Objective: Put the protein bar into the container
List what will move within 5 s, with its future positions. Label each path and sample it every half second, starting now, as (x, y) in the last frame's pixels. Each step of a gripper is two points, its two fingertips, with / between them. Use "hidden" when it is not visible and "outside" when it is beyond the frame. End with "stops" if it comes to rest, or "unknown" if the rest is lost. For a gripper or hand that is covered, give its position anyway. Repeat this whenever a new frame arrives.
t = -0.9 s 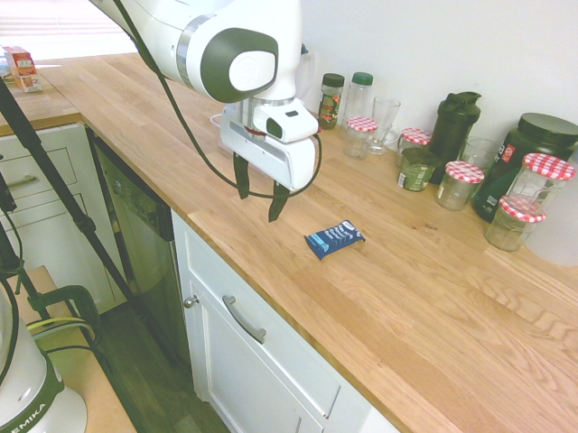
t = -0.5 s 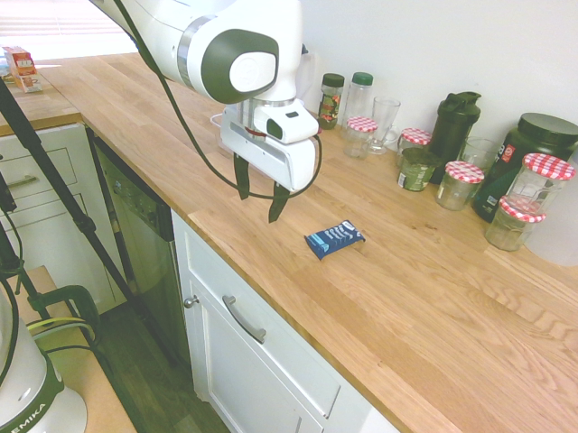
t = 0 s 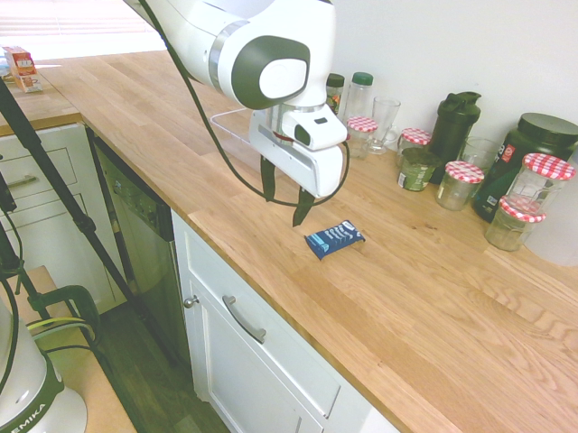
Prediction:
blue protein bar: (335, 239) (335, 239) (335, 239) (335, 240) (335, 240) (330, 236) (319, 212) (309, 188) (276, 151) (250, 115) (246, 124)
gripper: (296, 223)/(271, 200) (331, 220)/(306, 197) (348, 233)/(323, 211) (354, 246)/(329, 223) (355, 245)/(329, 223) (351, 242)/(331, 225) (345, 236)/(335, 228) (333, 207)/(323, 199) (291, 149)/(282, 143) (265, 110)/(257, 105) (254, 115)/(247, 111)

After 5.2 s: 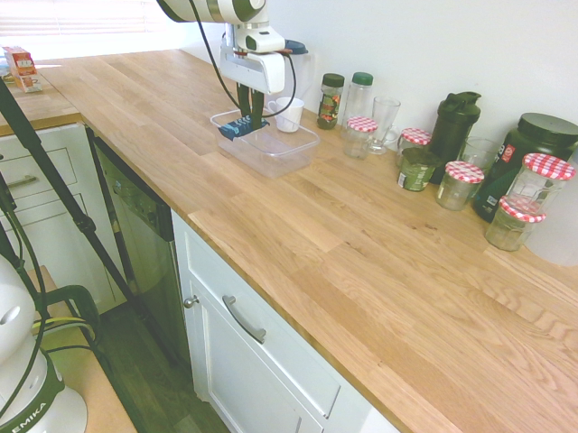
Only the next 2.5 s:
blue protein bar: (244, 127) (248, 135) (258, 132) (262, 140) (266, 148) (269, 155)
gripper: (255, 123)/(249, 120) (261, 134)/(255, 131) (272, 131)/(266, 127) (278, 137)/(272, 134) (279, 143)/(273, 139) (281, 141)/(272, 136)

